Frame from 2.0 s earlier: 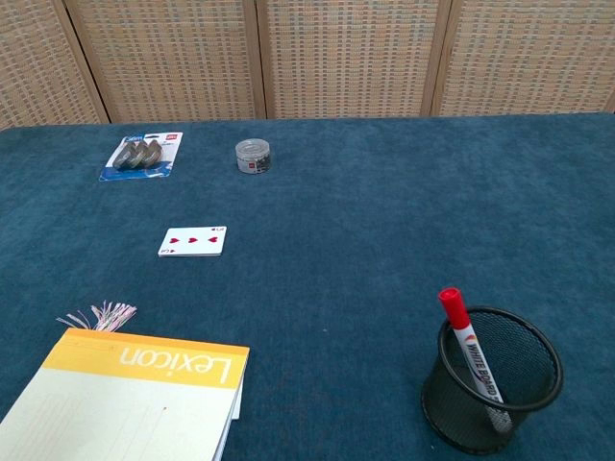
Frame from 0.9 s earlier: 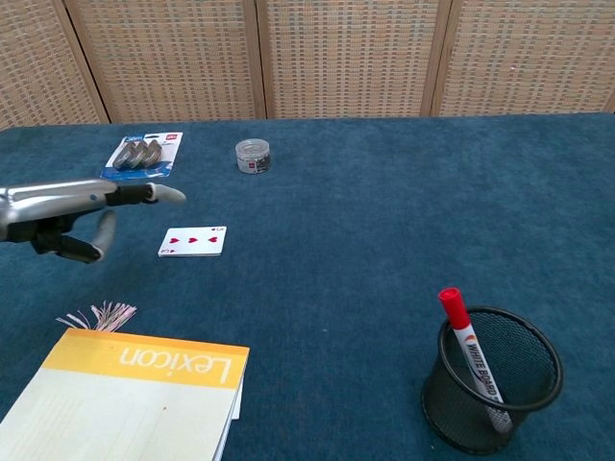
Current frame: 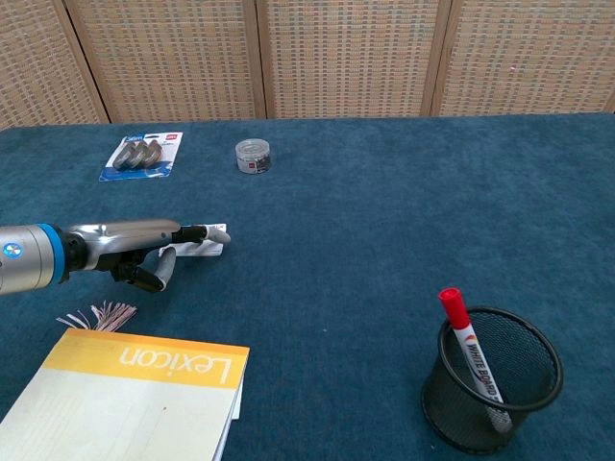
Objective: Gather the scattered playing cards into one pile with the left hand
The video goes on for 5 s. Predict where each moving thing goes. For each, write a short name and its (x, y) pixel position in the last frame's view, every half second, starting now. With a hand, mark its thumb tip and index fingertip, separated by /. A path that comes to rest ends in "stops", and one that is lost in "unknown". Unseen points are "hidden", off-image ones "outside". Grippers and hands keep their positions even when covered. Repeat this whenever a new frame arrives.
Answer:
three of hearts card: (192, 239) (170, 228) (106, 221) (76, 220) (76, 220) (76, 220) (76, 220) (76, 220) (76, 220) hidden hidden
ace of spades card: hidden (191, 241) (191, 241) (192, 240) (193, 236) (176, 216) (162, 201) stops
left robot hand: (172, 249)/(230, 240) (152, 238)/(207, 230) (87, 210)/(145, 201) (80, 198)/(143, 187) (148, 234)/(208, 225) (166, 228)/(218, 222) (164, 200)/(198, 179) (163, 250)/(191, 206) (178, 255)/(202, 214) (181, 258)/(200, 223) (183, 260)/(199, 227)

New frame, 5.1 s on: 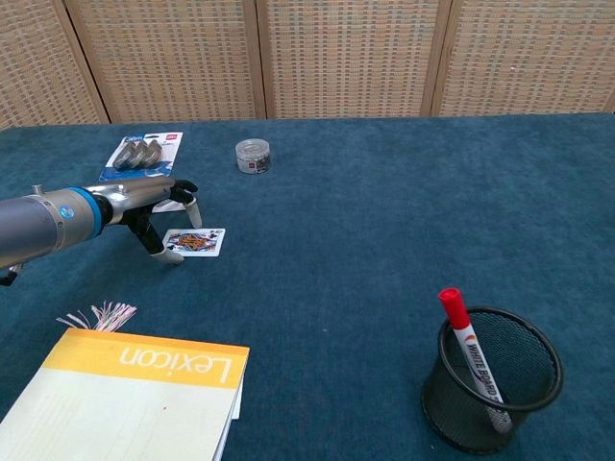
queen of clubs card: (191, 242) (186, 240) (161, 227) (130, 213) (90, 204) (71, 202) (74, 208) (73, 217) stops
left robot hand: (184, 260)/(199, 228) (180, 257)/(193, 226) (159, 241)/(164, 218) (128, 227)/(132, 203) (91, 218)/(94, 194) (69, 216)/(74, 192) (63, 221)/(80, 194) (56, 222)/(80, 190) (93, 198)/(117, 158) (144, 210)/(162, 176) (158, 213)/(171, 181)

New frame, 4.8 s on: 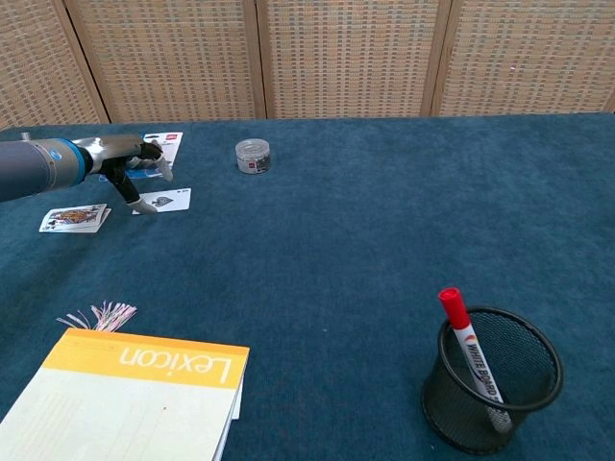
ace of spades card: (162, 201) (162, 201) (162, 201) (162, 202) (161, 202) (148, 194) (104, 196) (80, 207) (74, 216) stops
left robot hand: (157, 211)/(171, 180) (160, 215)/(172, 183) (161, 217)/(172, 188) (163, 217)/(172, 190) (162, 215)/(171, 189) (146, 206)/(155, 181) (103, 209)/(113, 183) (78, 219)/(89, 193) (71, 228)/(85, 201) (73, 224)/(94, 189) (51, 206)/(76, 145)

